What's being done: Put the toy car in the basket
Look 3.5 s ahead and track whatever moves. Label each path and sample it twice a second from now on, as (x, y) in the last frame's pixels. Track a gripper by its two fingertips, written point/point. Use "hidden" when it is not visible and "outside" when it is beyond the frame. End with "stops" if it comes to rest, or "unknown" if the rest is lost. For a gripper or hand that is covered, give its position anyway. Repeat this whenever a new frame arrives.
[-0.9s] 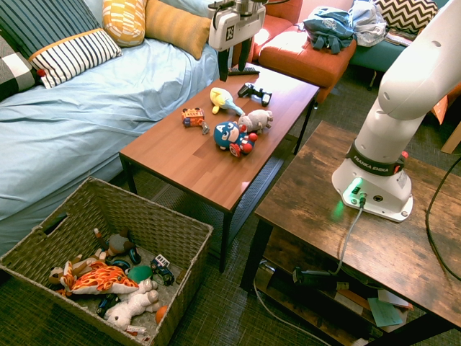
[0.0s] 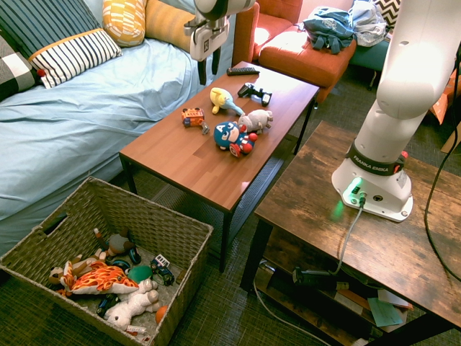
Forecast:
orange toy truck: (194, 119) (194, 119) (194, 119) (194, 120) (180, 137) (164, 156) (149, 179) (144, 229)
robot gripper: (203, 84)/(215, 74) (194, 111)/(201, 98) (192, 119)/(198, 105) (193, 120)/(197, 110) (177, 138)/(181, 128) (160, 157)/(164, 147) (144, 176)/(147, 165) (130, 194)/(131, 177)

